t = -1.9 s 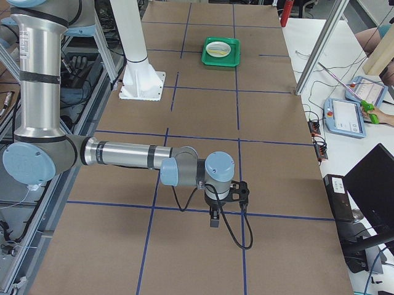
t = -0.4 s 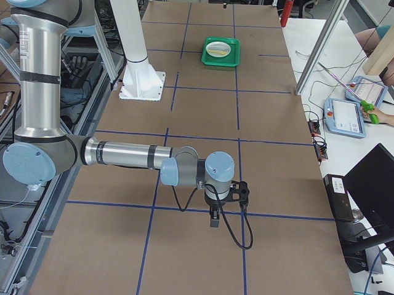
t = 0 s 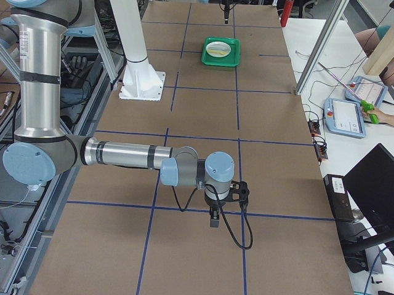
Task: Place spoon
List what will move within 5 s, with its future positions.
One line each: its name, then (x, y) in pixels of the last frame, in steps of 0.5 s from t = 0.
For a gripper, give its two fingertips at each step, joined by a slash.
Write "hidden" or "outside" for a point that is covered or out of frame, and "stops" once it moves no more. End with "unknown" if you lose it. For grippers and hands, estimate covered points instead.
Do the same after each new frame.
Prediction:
right gripper: (226, 24)/(226, 23) (224, 42)/(224, 41) (223, 47)/(223, 46) (221, 50)/(221, 49) (220, 53)/(220, 52) (219, 53)/(219, 52) (219, 54)/(219, 53) (219, 55)/(219, 54) (220, 56)/(220, 55) (220, 57)/(220, 56) (221, 59)/(221, 58)

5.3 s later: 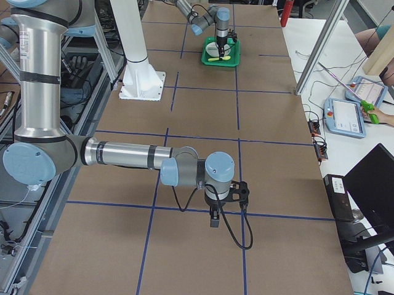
right gripper: (221, 60)/(221, 59) (224, 56)/(224, 55) (228, 51)/(228, 50) outside outside outside outside outside outside outside outside

